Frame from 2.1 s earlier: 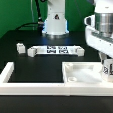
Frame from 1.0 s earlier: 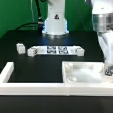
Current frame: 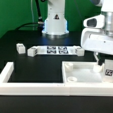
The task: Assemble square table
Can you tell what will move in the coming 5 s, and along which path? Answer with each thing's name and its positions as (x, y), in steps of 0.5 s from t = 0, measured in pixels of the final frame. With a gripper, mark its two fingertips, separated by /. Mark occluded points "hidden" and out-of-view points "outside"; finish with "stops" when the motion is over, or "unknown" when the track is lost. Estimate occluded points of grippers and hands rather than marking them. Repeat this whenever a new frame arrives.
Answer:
gripper: (103, 65)/outside (107, 66)/outside (110, 66)/(112, 70) (112, 66)/(112, 71) outside outside outside (111, 39)/outside (101, 42)/outside (93, 42)/(110, 41) (84, 47)/(99, 45)

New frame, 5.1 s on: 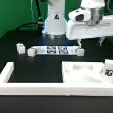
white table leg with tags: (79, 50) (79, 50) (79, 50) (79, 50) (79, 50) (79, 50) (79, 50) (80, 46) (81, 41) (80, 39) (77, 41)
gripper: (83, 48)/(98, 46) (80, 48)/(94, 46) (77, 47)/(90, 45) (77, 49)/(90, 48) (75, 50)/(88, 49) (76, 51)/(85, 50) (77, 51)/(83, 51) (80, 43)/(86, 43) (79, 39)/(86, 38) (77, 34)/(85, 33) (73, 38)/(82, 37)

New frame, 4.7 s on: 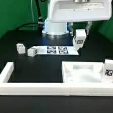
white table leg with tags: (79, 39) (76, 41) (70, 42) (72, 47) (75, 53) (71, 57) (72, 61) (73, 65) (73, 67) (72, 69) (72, 69)
gripper: (76, 35)/(84, 34) (71, 36)/(80, 36) (66, 34)/(76, 34) (63, 45)/(72, 45) (70, 45)/(80, 45) (64, 50)/(74, 50) (66, 56)/(76, 56) (68, 59)/(78, 59) (68, 63)/(77, 63) (63, 63)/(81, 63) (62, 63)/(82, 63)

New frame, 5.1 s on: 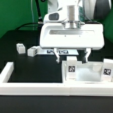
gripper: (62, 63)/(82, 63) (65, 64)/(86, 63) (62, 66)/(82, 63) (66, 65)/(78, 64) (69, 65)/(78, 66) (75, 66)/(79, 69) (72, 65)/(82, 69) (68, 65)/(87, 67) (63, 67)/(85, 66) (68, 67)/(78, 67) (72, 66)/(76, 68)

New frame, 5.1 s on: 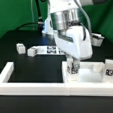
gripper: (72, 66)/(76, 68) (69, 65)/(81, 69) (66, 67)/(86, 67) (62, 68)/(82, 66) (68, 67)/(77, 67) (73, 66)/(77, 69) (73, 65)/(78, 70) (68, 65)/(85, 69) (65, 67)/(86, 66) (70, 66)/(79, 67) (72, 65)/(76, 68)

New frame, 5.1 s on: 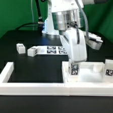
white table leg with tags: (74, 71) (74, 71) (74, 71) (73, 71) (73, 71) (72, 70) stops
gripper: (73, 65)/(75, 69) (70, 65)/(79, 70) (65, 66)/(83, 70) (67, 67)/(88, 69) (68, 67)/(78, 69) (67, 67)/(77, 69) (65, 60)/(82, 63) (66, 50)/(87, 52) (66, 50)/(87, 53) (72, 52)/(85, 56) (77, 52)/(87, 57)

